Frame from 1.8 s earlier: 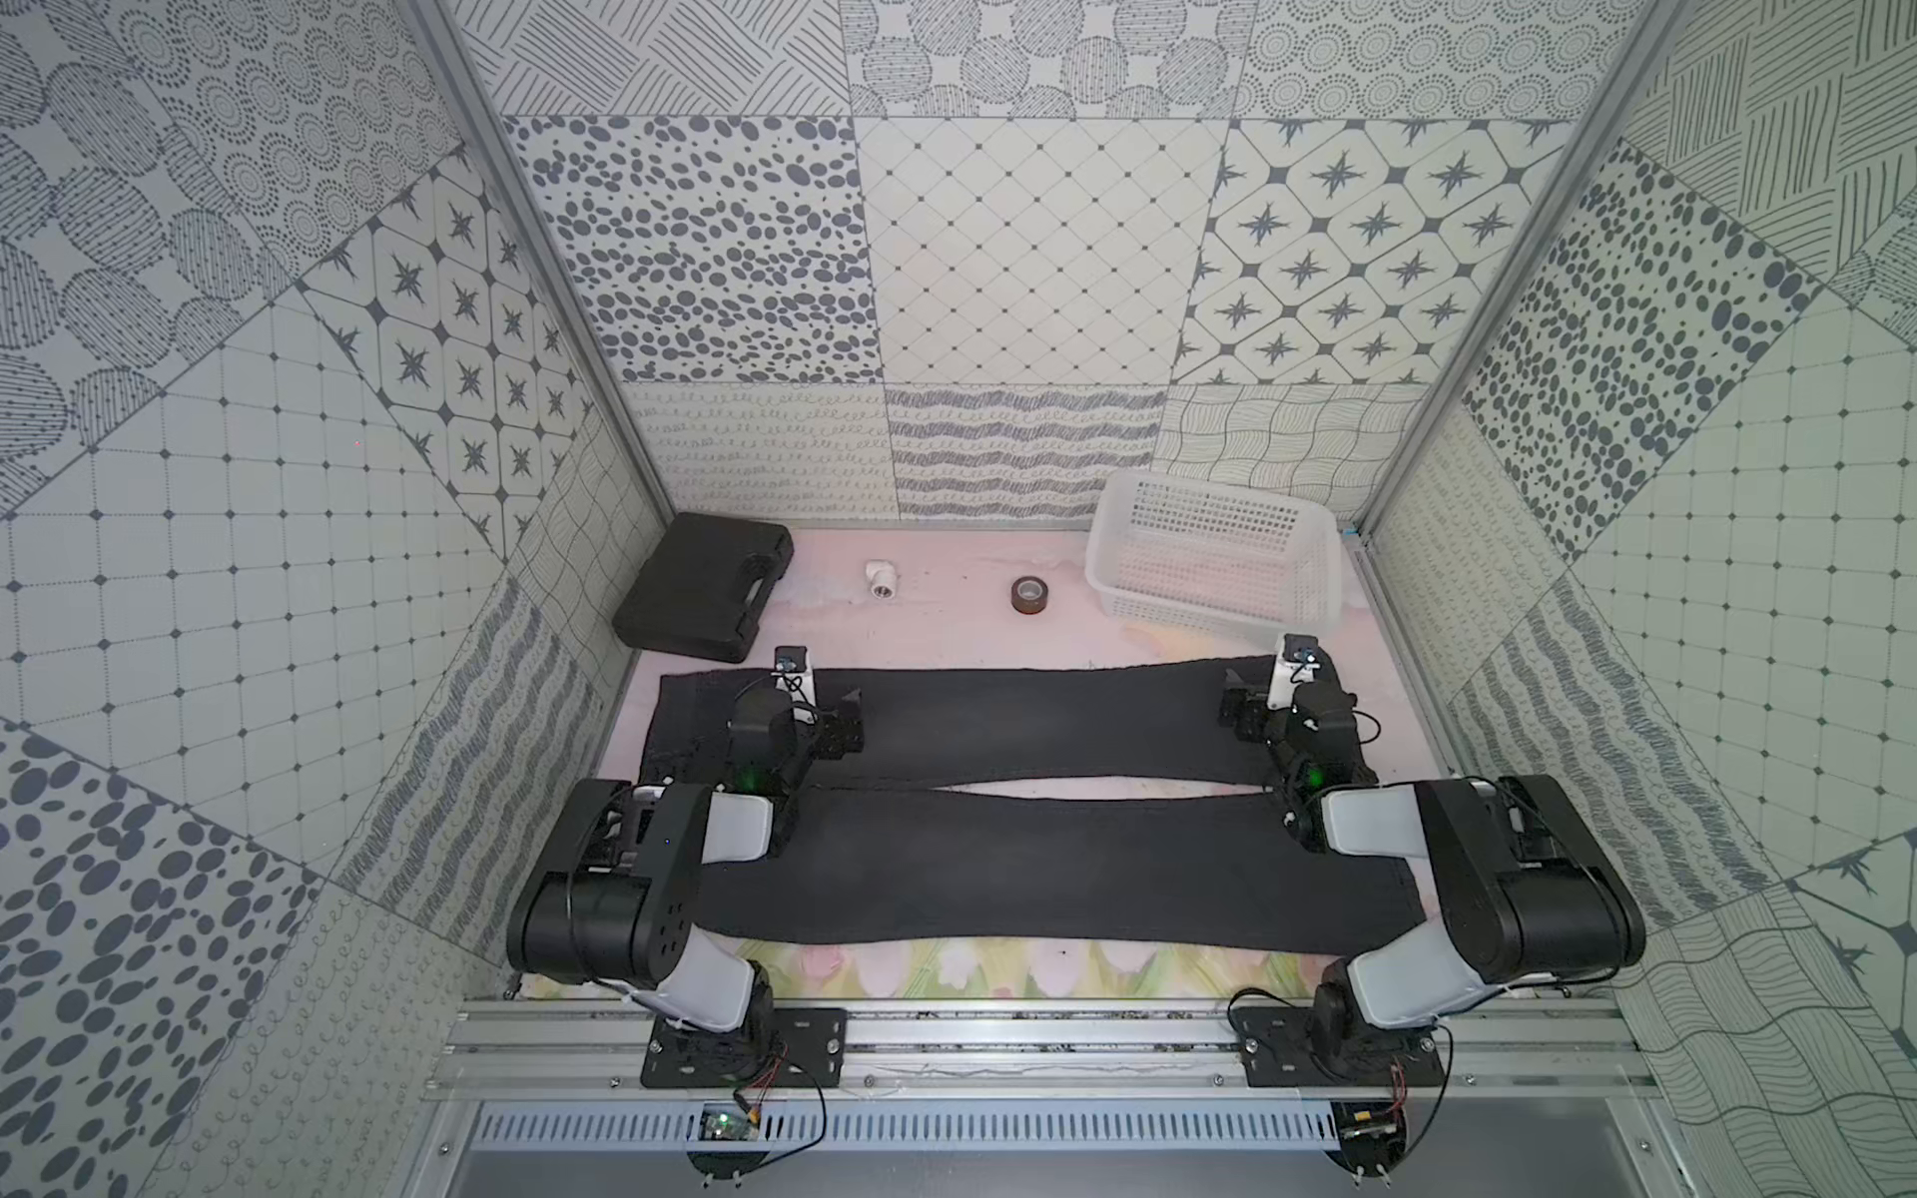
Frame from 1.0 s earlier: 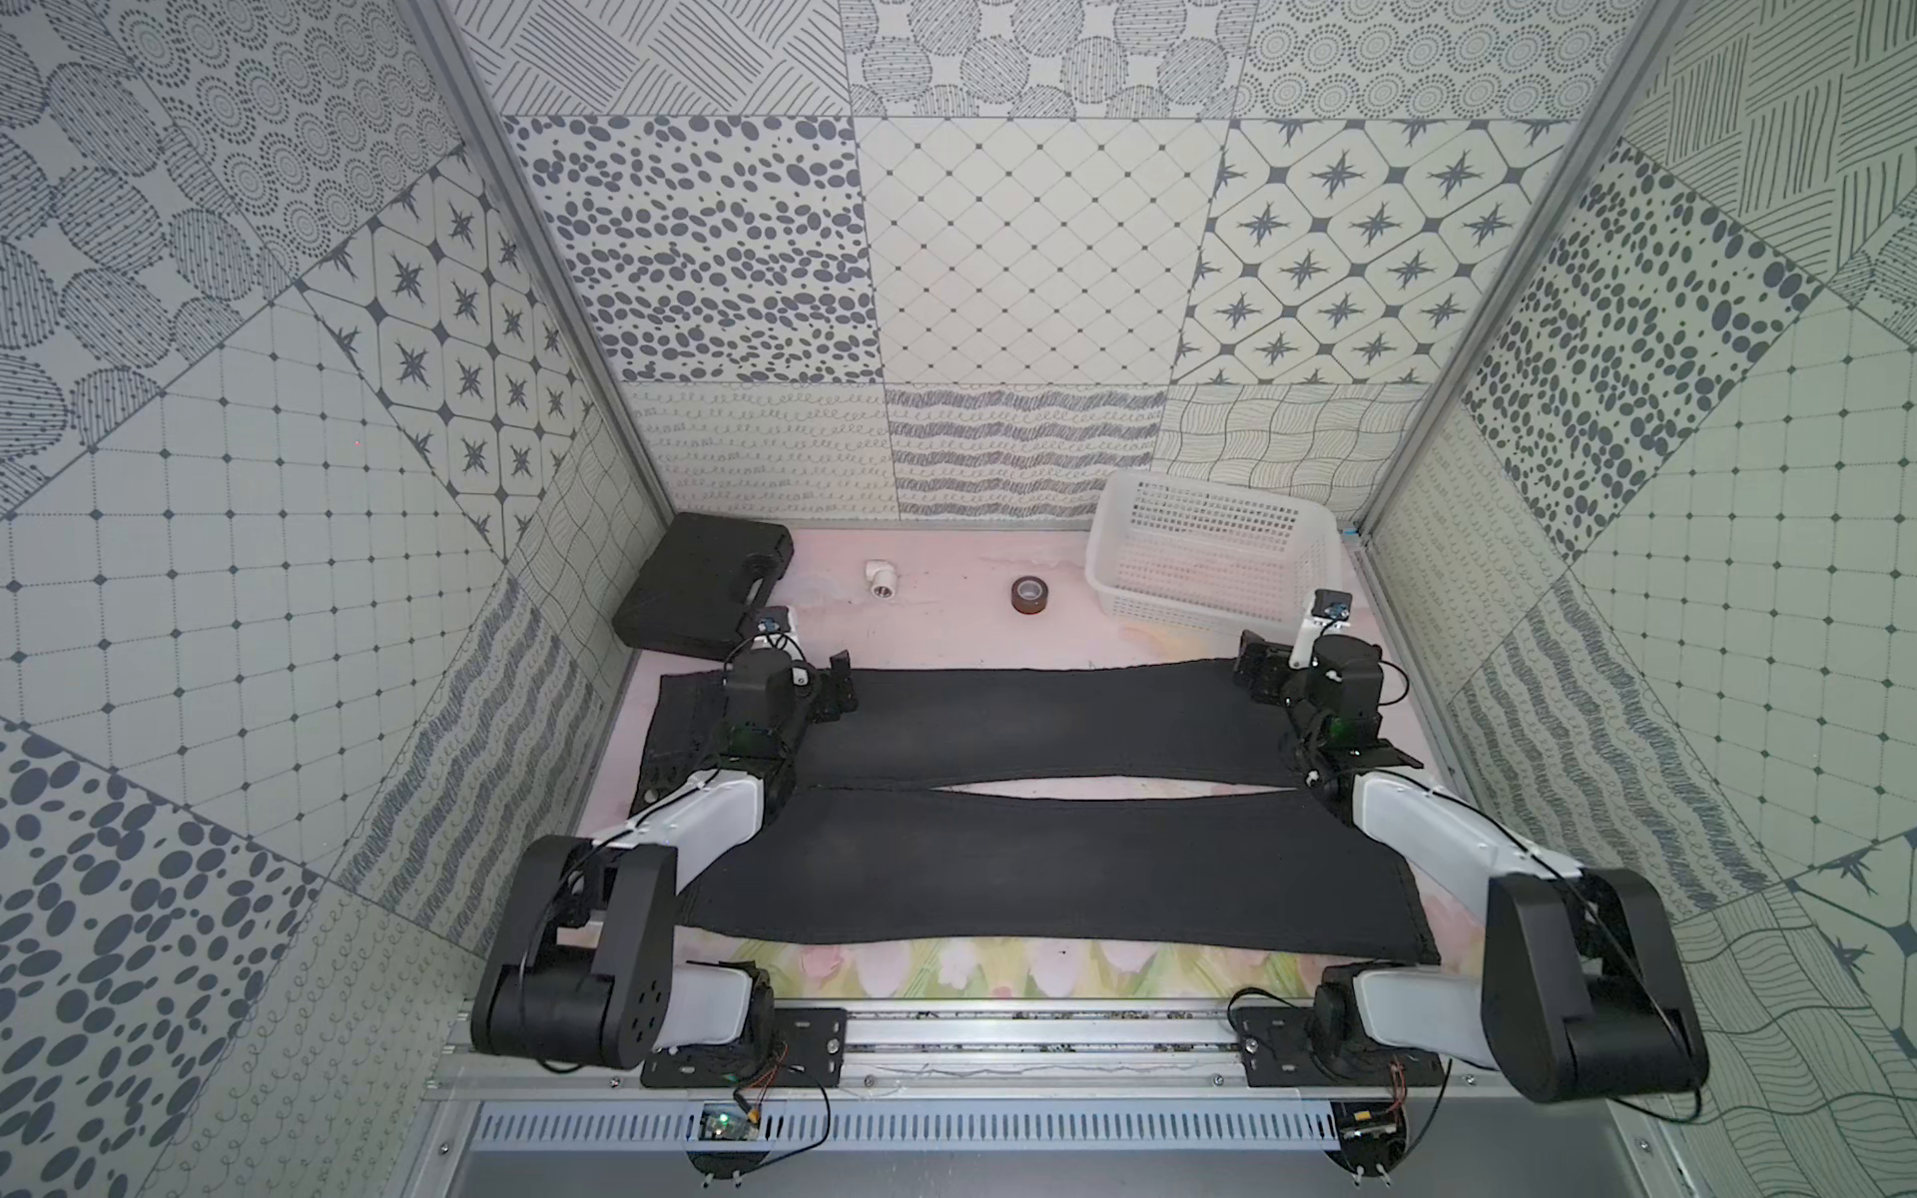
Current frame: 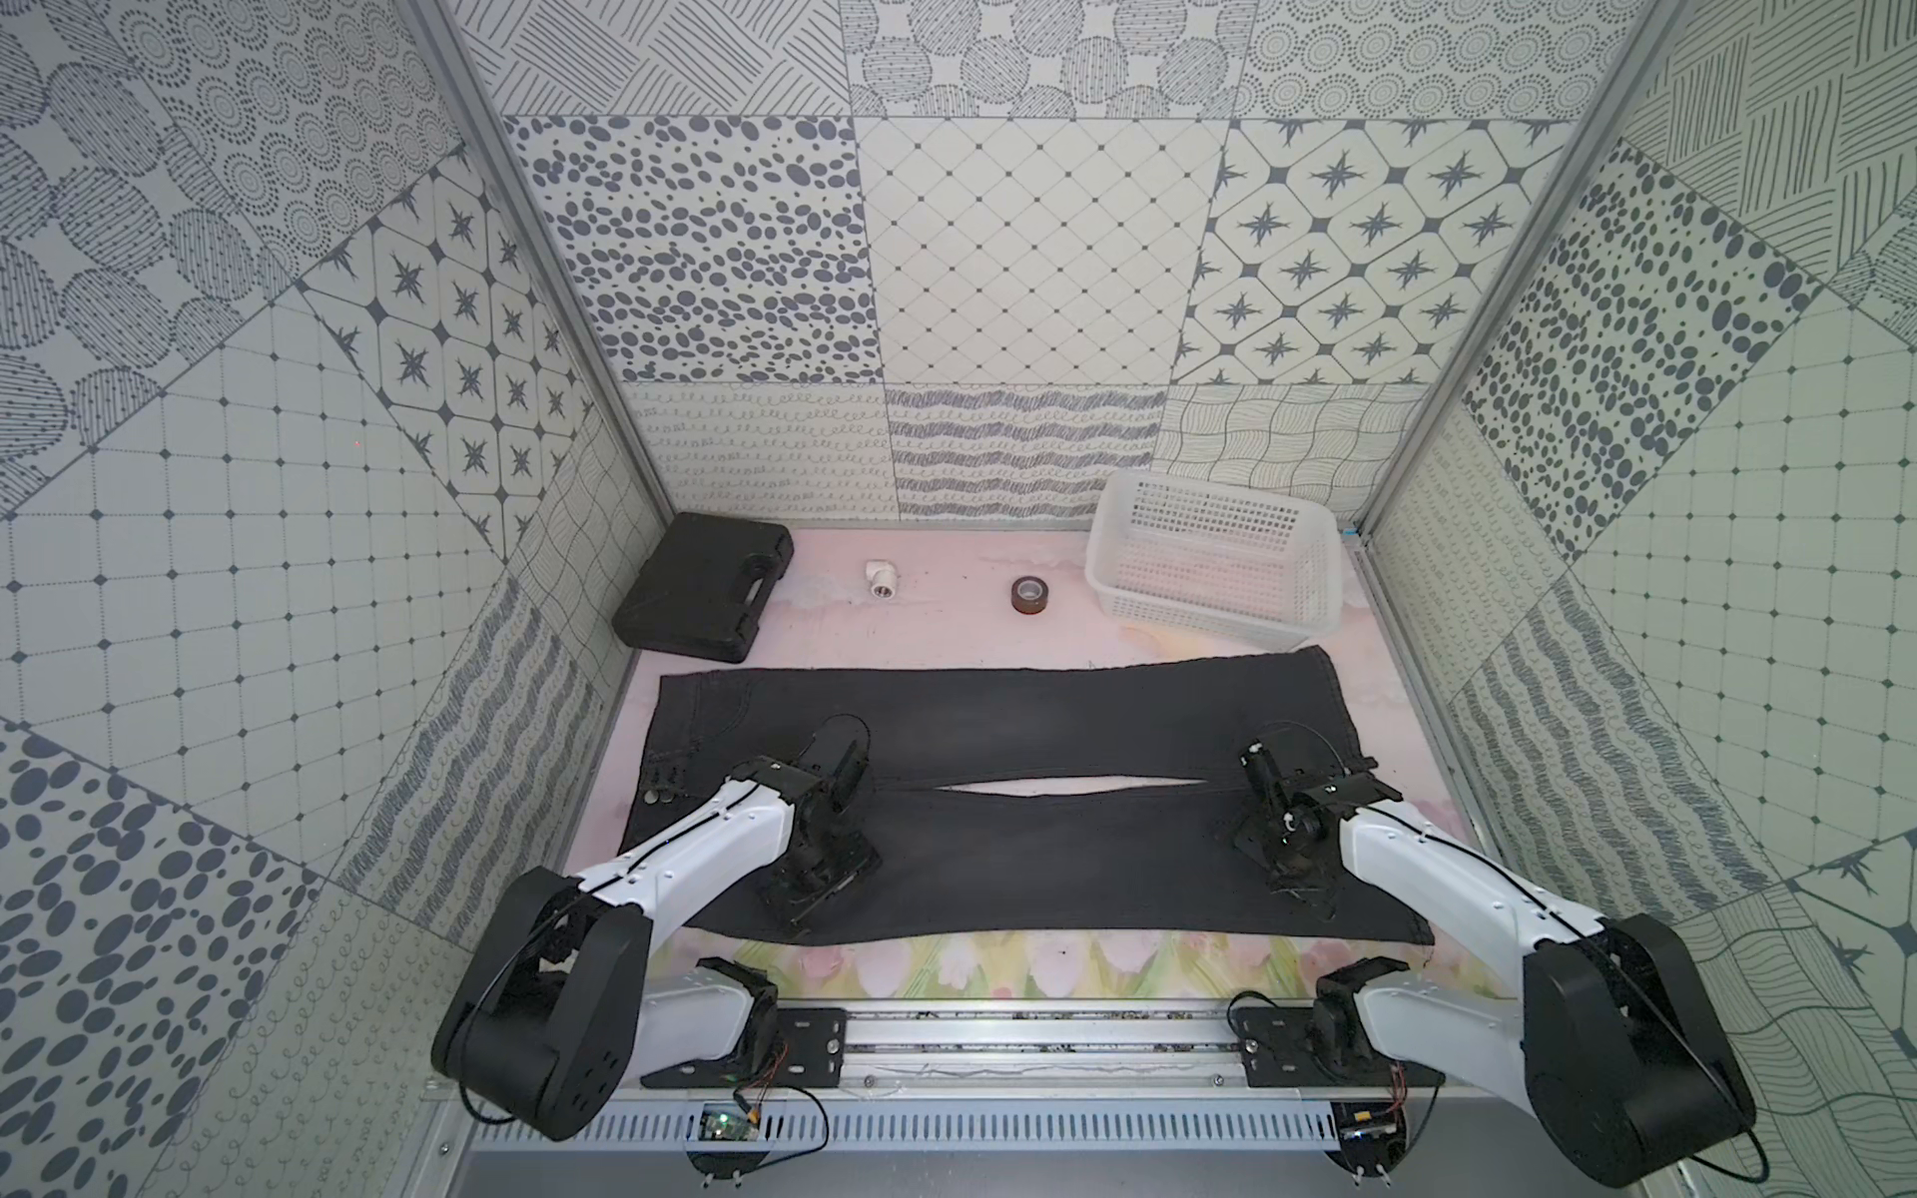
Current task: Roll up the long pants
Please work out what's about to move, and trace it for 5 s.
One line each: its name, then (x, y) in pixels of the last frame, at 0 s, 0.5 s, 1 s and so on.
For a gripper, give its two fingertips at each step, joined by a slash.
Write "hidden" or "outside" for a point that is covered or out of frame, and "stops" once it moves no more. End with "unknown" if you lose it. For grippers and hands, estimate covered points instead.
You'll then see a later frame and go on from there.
dark long pants: (1009, 803) (1006, 798) (1003, 794) (1003, 794) (1003, 794) (1003, 794) (994, 770) (999, 753) stops
robot's left gripper: (807, 934)/(861, 888) (806, 929)/(863, 886) (759, 908)/(805, 844) (767, 962)/(804, 903) (781, 965)/(803, 933) (800, 936)/(800, 936) (791, 893)/(791, 893) (784, 790)/(784, 790) (827, 715)/(827, 715) stops
robot's right gripper: (1238, 840)/(1305, 892) (1250, 779)/(1310, 828) (1259, 788)/(1328, 834) (1301, 834)/(1371, 890) (1302, 864)/(1355, 918) (1316, 874)/(1318, 878) (1339, 820)/(1339, 820) (1343, 696)/(1343, 696) (1261, 671)/(1301, 693) (1256, 752)/(1292, 775) (1287, 770)/(1321, 797)

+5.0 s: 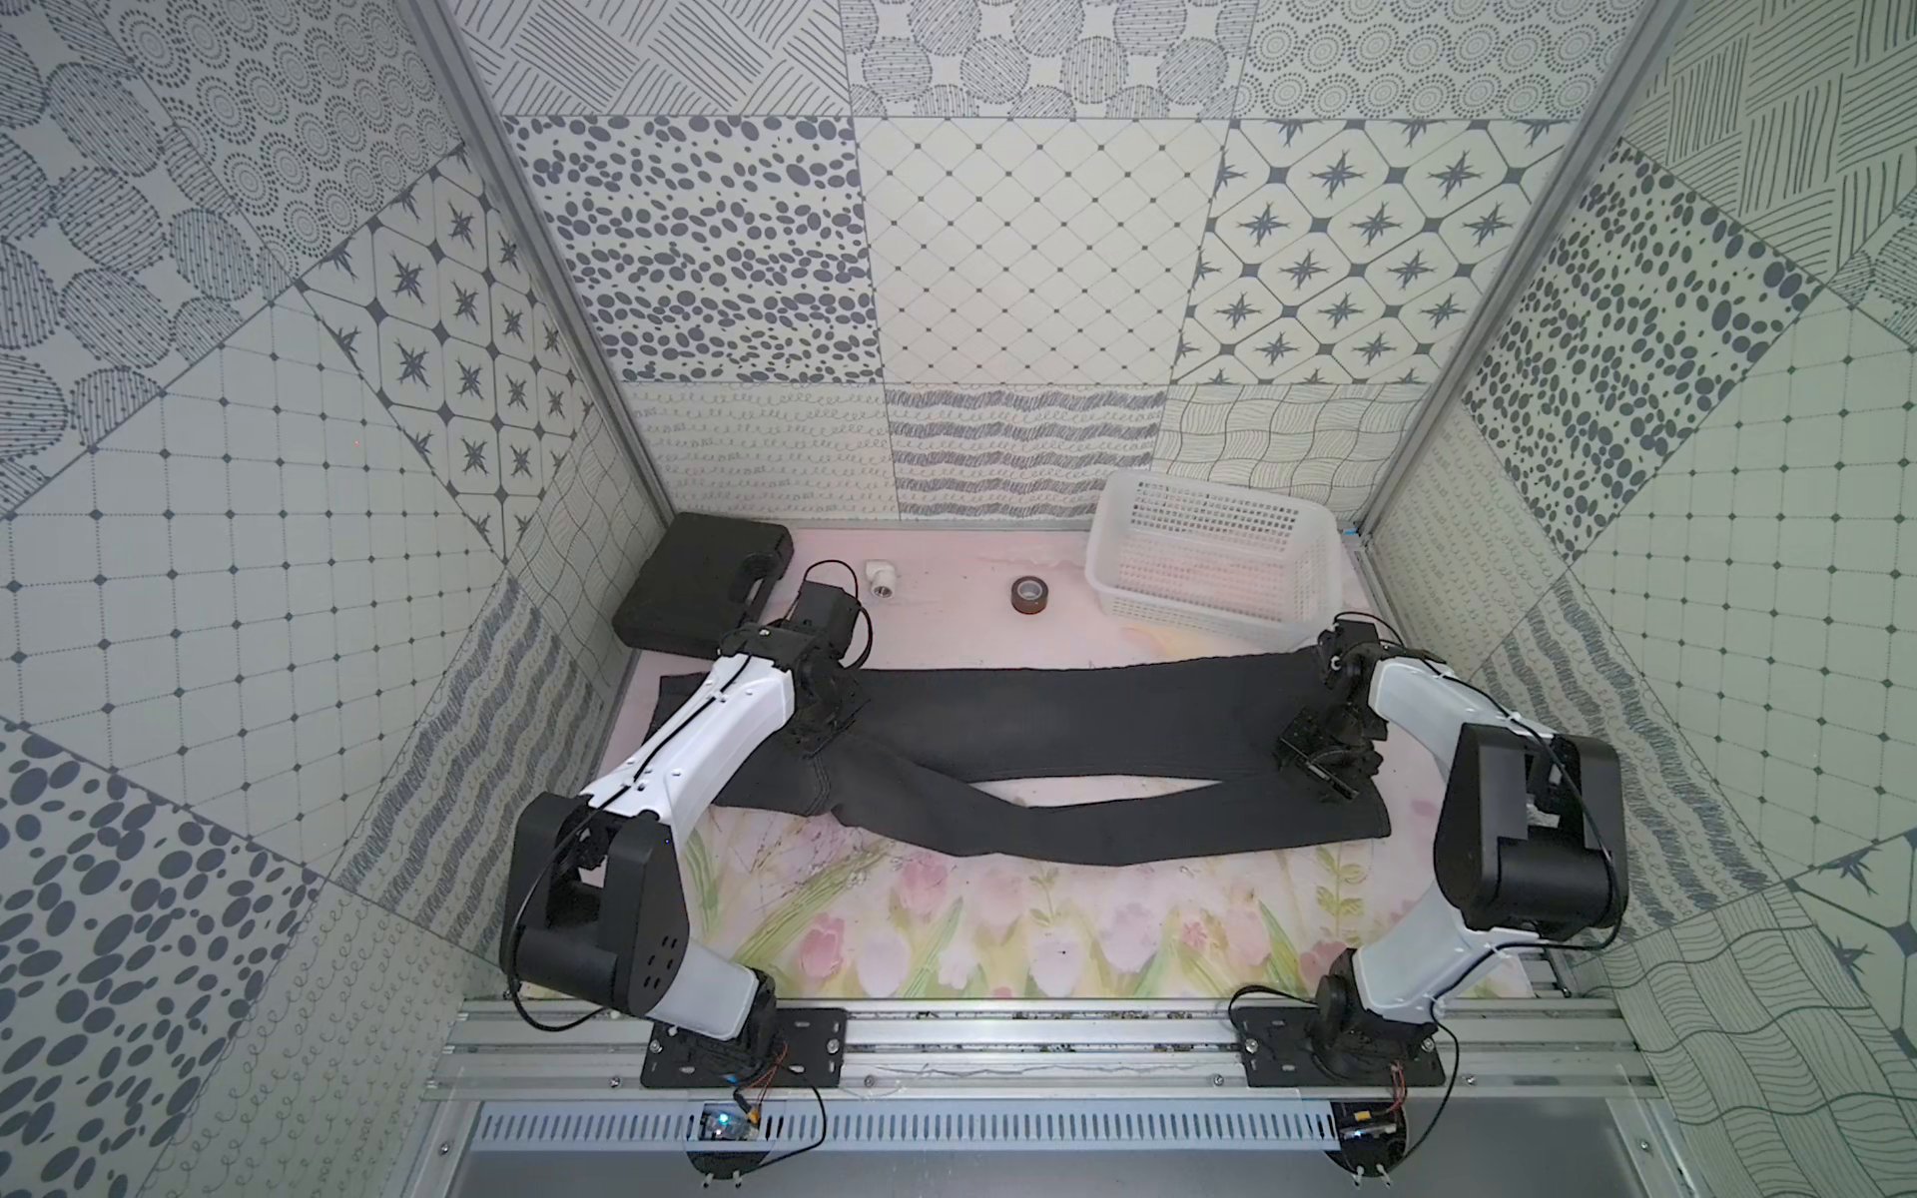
robot's right gripper: (1287, 770)/(1321, 797) (1289, 754)/(1317, 781) (1296, 767)/(1305, 776) (1286, 762)/(1299, 775) (1290, 768)/(1290, 768) (1280, 743)/(1295, 760) (1277, 753)/(1292, 769) stops

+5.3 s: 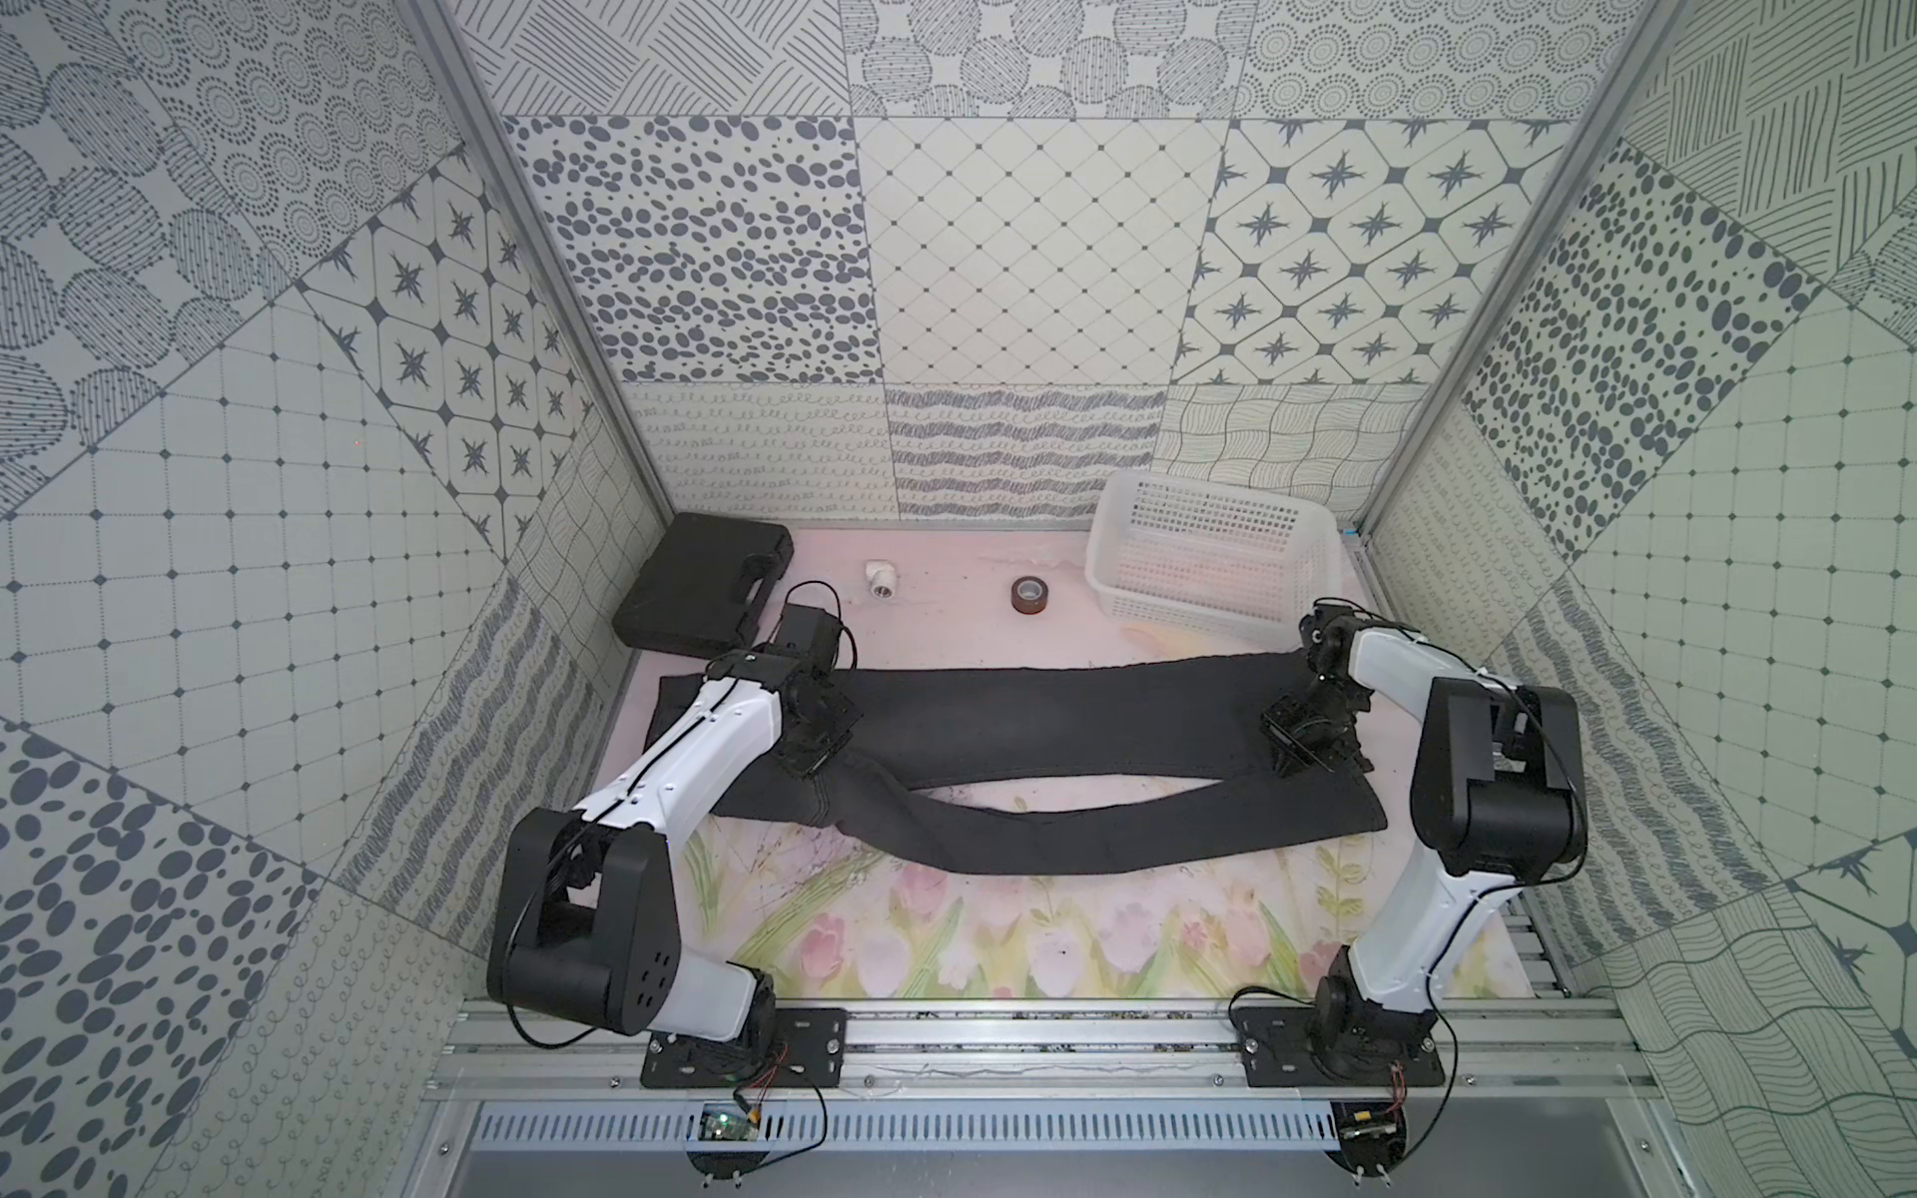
robot's left gripper: (833, 748)/(833, 748) (825, 734)/(825, 734) (820, 722)/(820, 722) (820, 726)/(820, 726) (820, 727)/(820, 727) (816, 687)/(816, 687) (841, 657)/(841, 657) (841, 663)/(864, 648) (724, 721)/(758, 687) (730, 708)/(755, 670) (753, 673)/(776, 639)
robot's right gripper: (1278, 771)/(1278, 771) (1294, 745)/(1294, 745) (1271, 733)/(1304, 762) (1278, 768)/(1285, 774) (1284, 771)/(1284, 771) (1307, 695)/(1307, 695) (1288, 668)/(1288, 668) (1271, 640)/(1290, 668) (1139, 624)/(1174, 649) (1066, 656)/(1101, 675) (1050, 669)/(1084, 687)

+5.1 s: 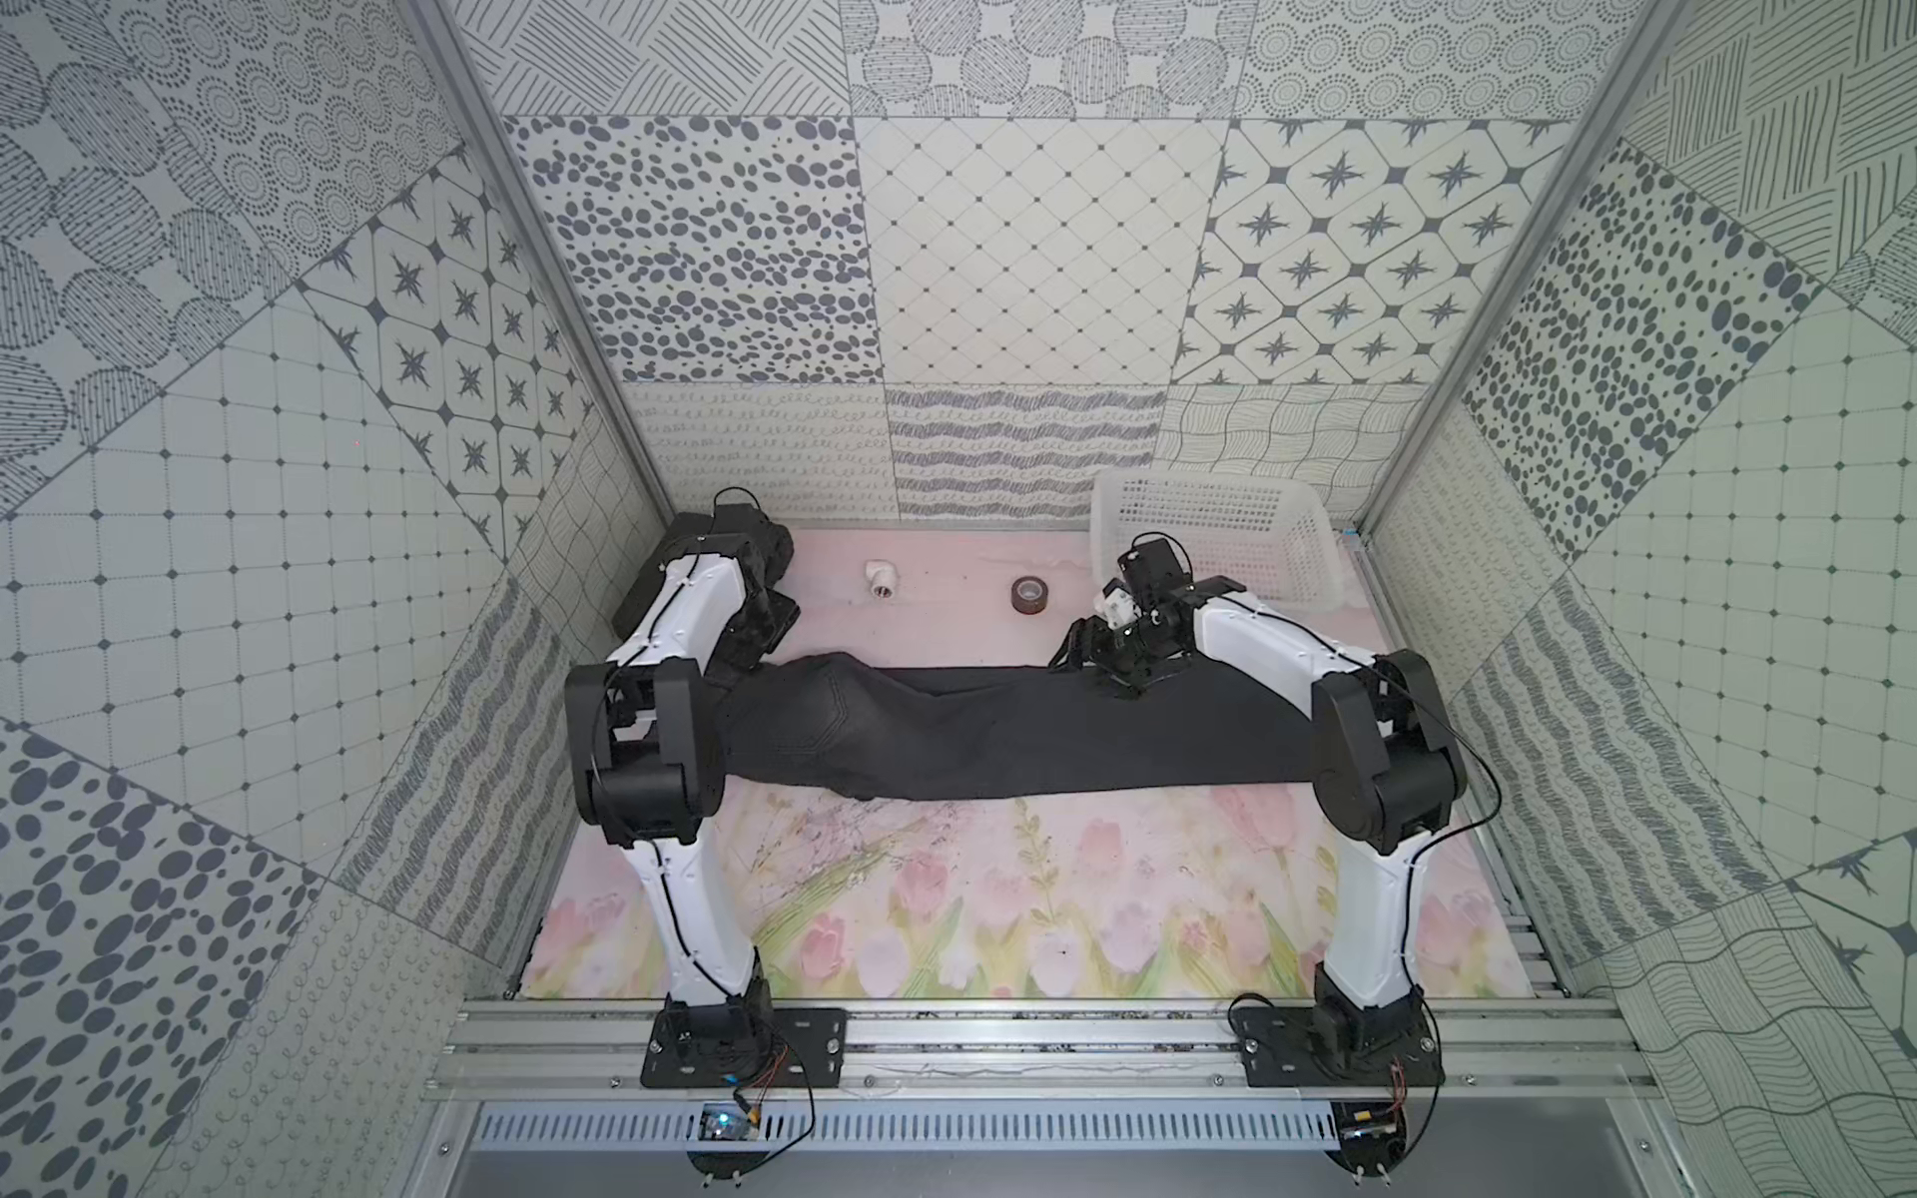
robot's left gripper: (757, 672)/(781, 638) (769, 700)/(785, 667) (779, 714)/(784, 685) (785, 700)/(785, 700) (757, 686)/(765, 661) (743, 745)/(784, 703) (778, 754)/(843, 711) (726, 664)/(789, 629) (752, 671)/(806, 641) (769, 731)/(801, 695) (790, 704)/(806, 662)
robot's right gripper: (1049, 669)/(1083, 688) (1046, 670)/(1080, 689) (1042, 673)/(1075, 692) (1049, 701)/(1078, 716) (1063, 711)/(1096, 726) (1161, 717)/(1192, 730) (1283, 737)/(1316, 754) (1069, 672)/(1107, 674) (1029, 691)/(1064, 694) (1025, 708)/(1058, 712) (1022, 716)/(1054, 721)

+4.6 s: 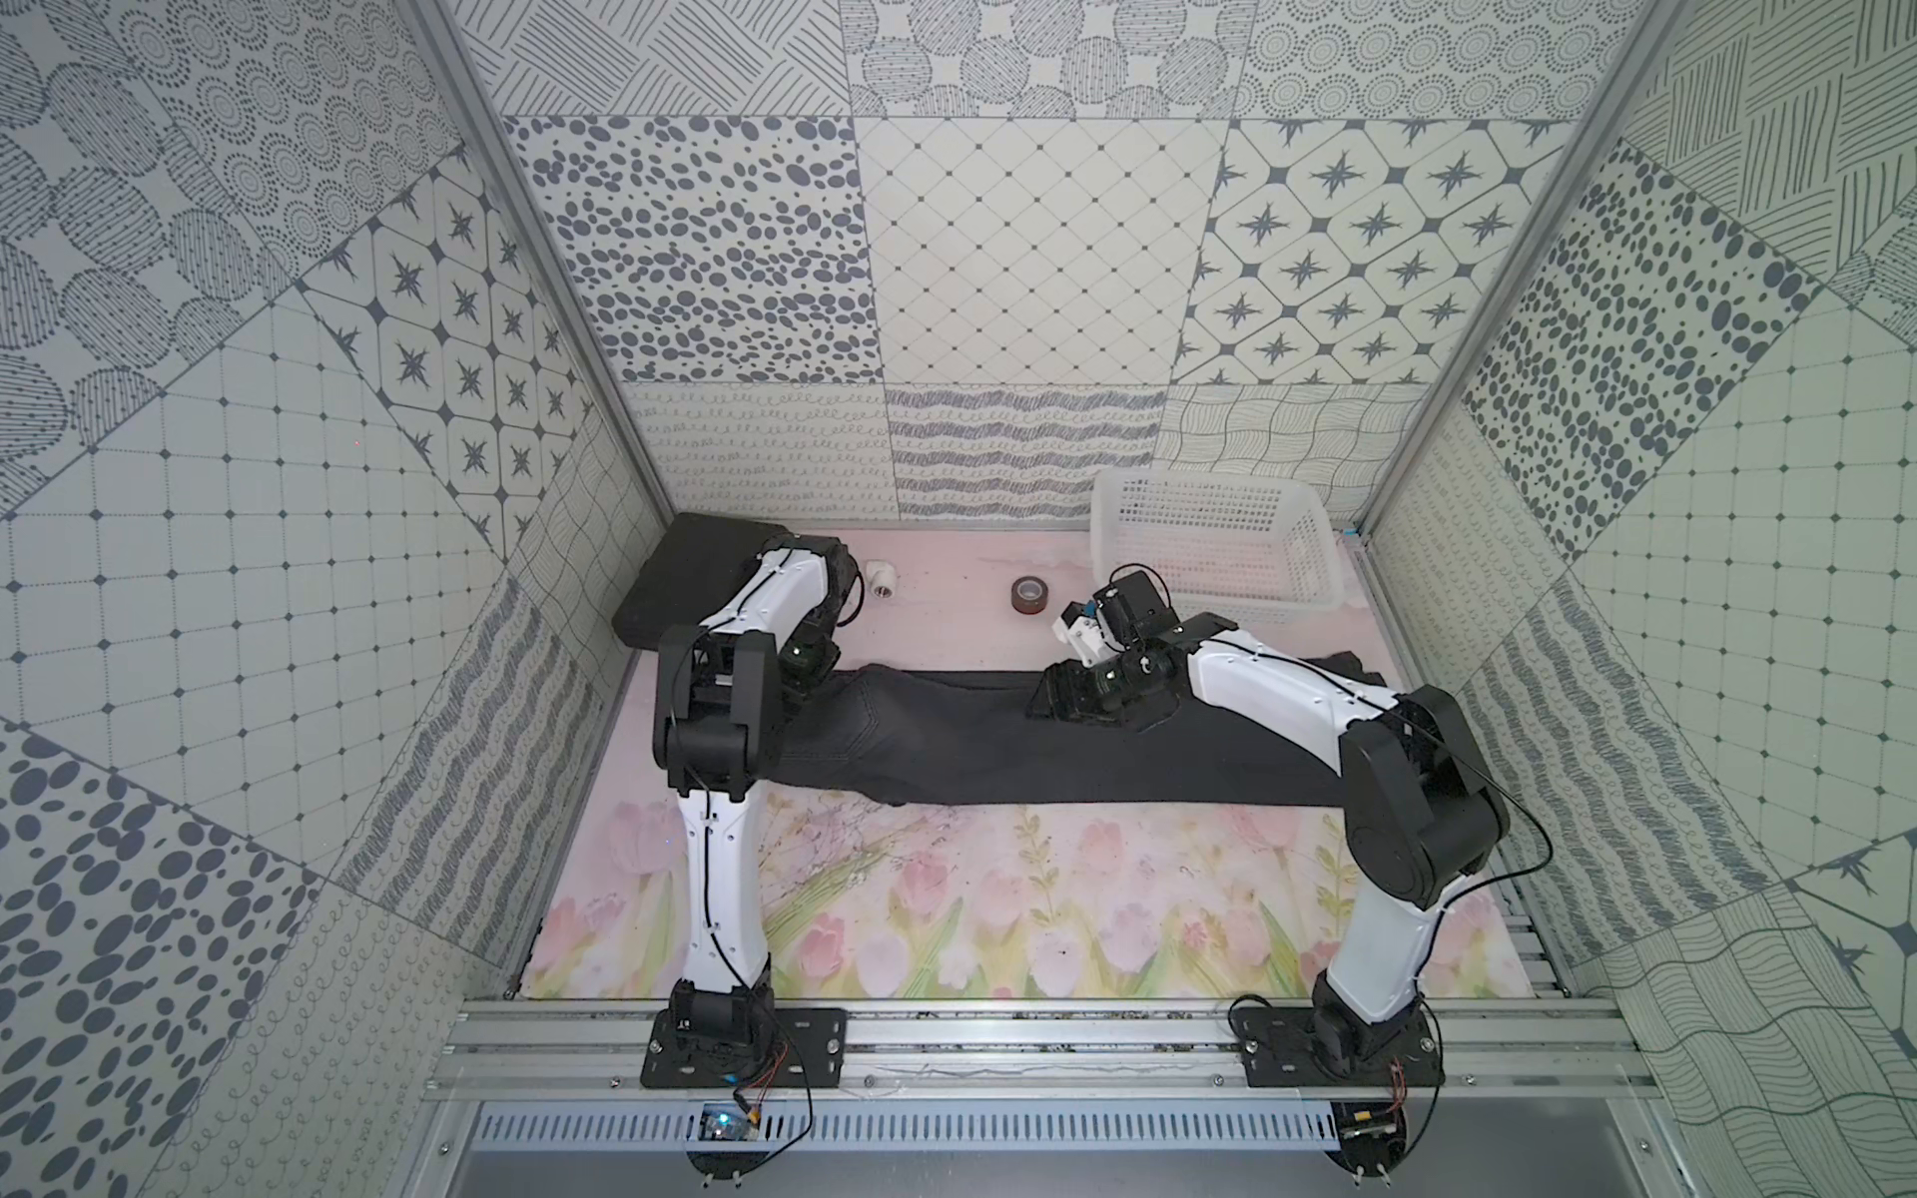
robot's left gripper: (774, 732)/(802, 695) (792, 704)/(806, 662) (794, 706)/(797, 687) (788, 690)/(788, 689) (761, 675)/(761, 674) (754, 692)/(755, 686) (733, 695)/(747, 665) (749, 721)/(809, 683) (752, 777)/(807, 739) (792, 766)/(793, 765) (762, 747)/(764, 745)
robot's right gripper: (1026, 714)/(1058, 718) (1021, 716)/(1053, 721) (1021, 719)/(1052, 724) (1023, 720)/(1054, 725) (1035, 735)/(1067, 739) (1146, 720)/(1150, 721) (1248, 717)/(1248, 718) (1107, 684)/(1140, 687) (961, 798)/(986, 764) (963, 797)/(966, 788) (958, 770)/(958, 770)

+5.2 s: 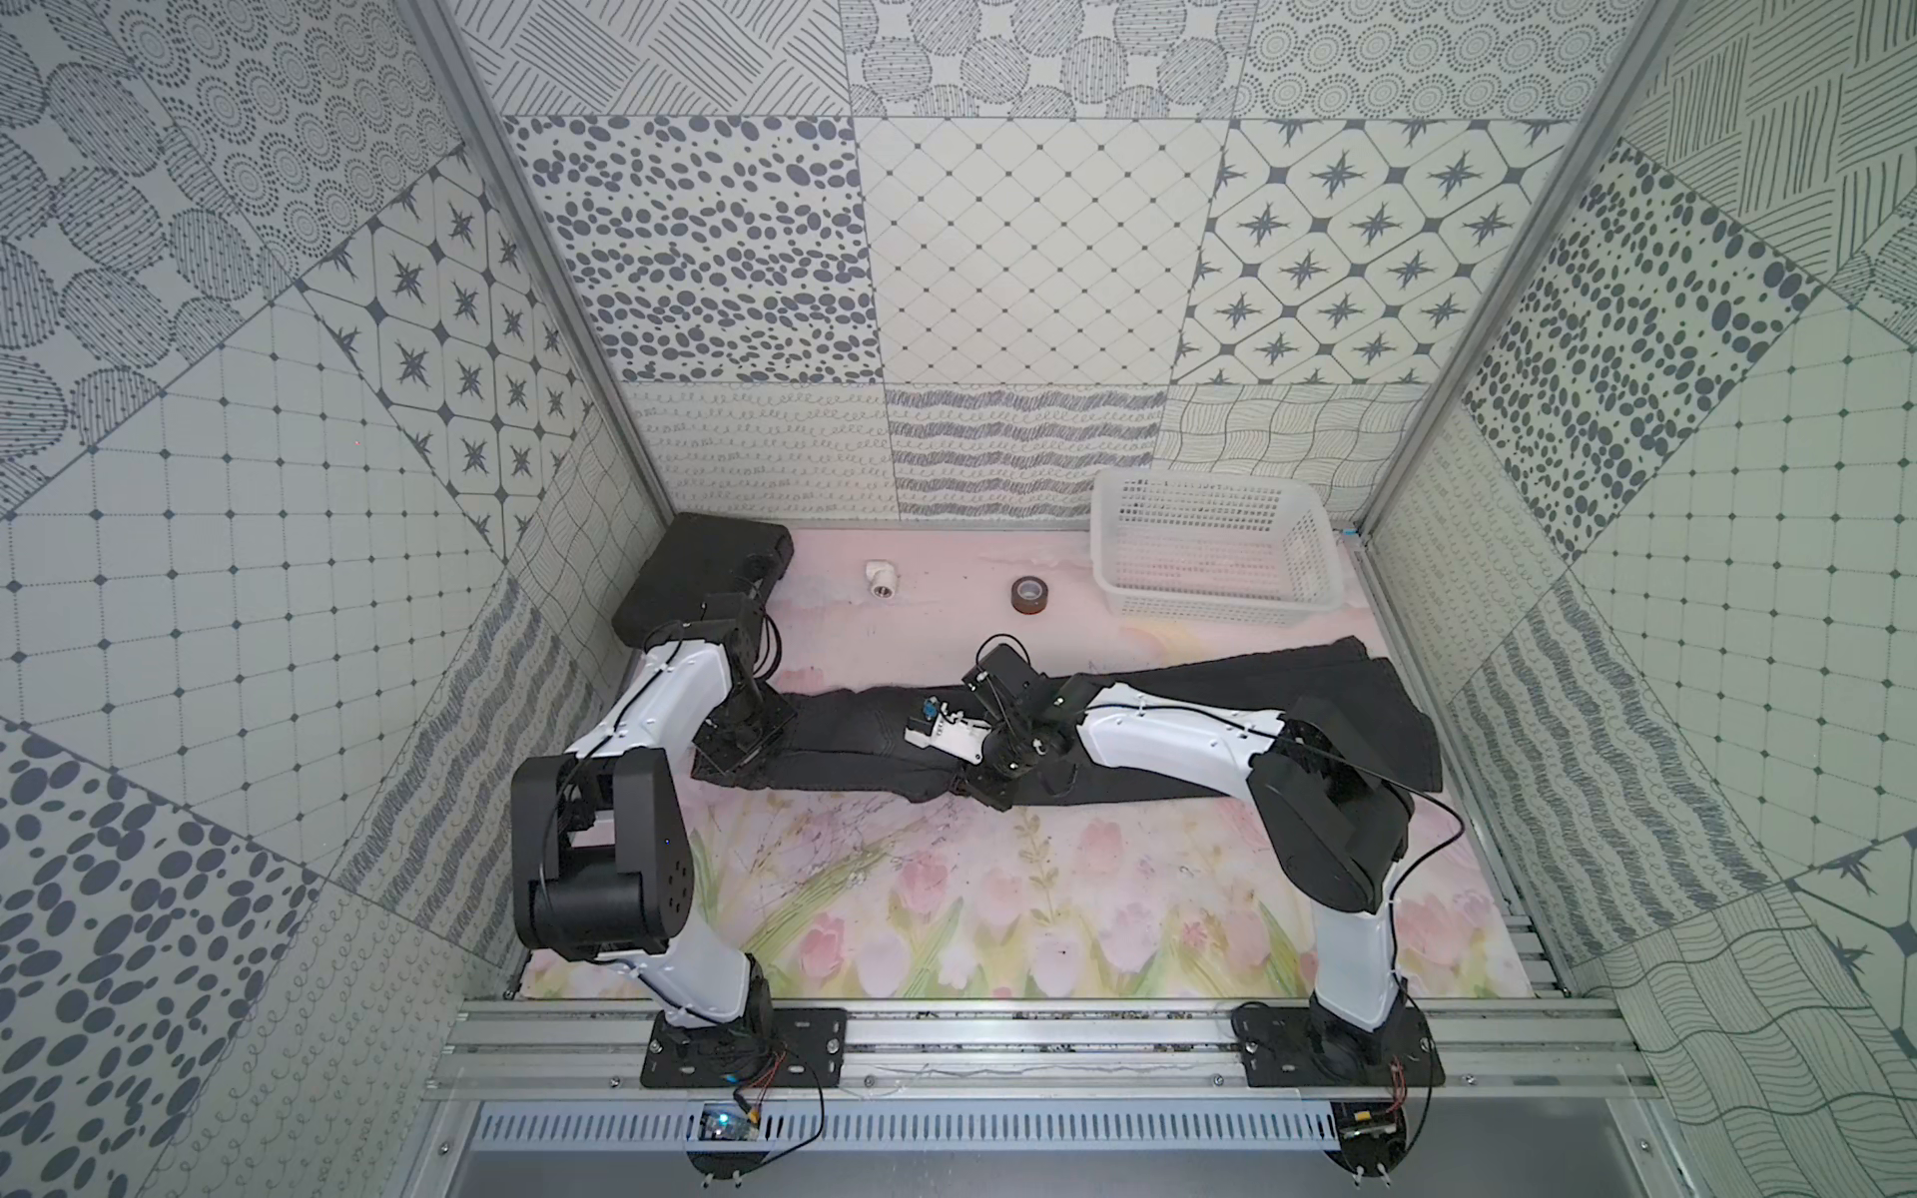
dark long pants: (1066, 734) (1044, 745) (1042, 746) (1042, 746) (1042, 746) (1042, 746) (1040, 746) (1036, 752) (1048, 728) (1072, 719) (1018, 731)
robot's left gripper: (759, 762)/(761, 760) (713, 756)/(755, 724) (852, 720)/(874, 709) (872, 724)/(904, 705) (862, 694)/(905, 670) (852, 690)/(899, 668) (817, 694)/(865, 669) (804, 684)/(850, 663) (996, 752)/(1041, 764) (1158, 735)/(1199, 751) (980, 706)/(1035, 704)
robot's right gripper: (959, 788)/(959, 787) (1017, 751)/(1031, 737) (1032, 720)/(1044, 716) (1045, 681)/(1059, 678) (1169, 622)/(1215, 630) (1349, 690)/(1400, 720) (1303, 691)/(1351, 703) (1333, 707)/(1333, 707) (1265, 592)/(1265, 592) (1237, 547)/(1237, 547) (1093, 598)/(1093, 598)

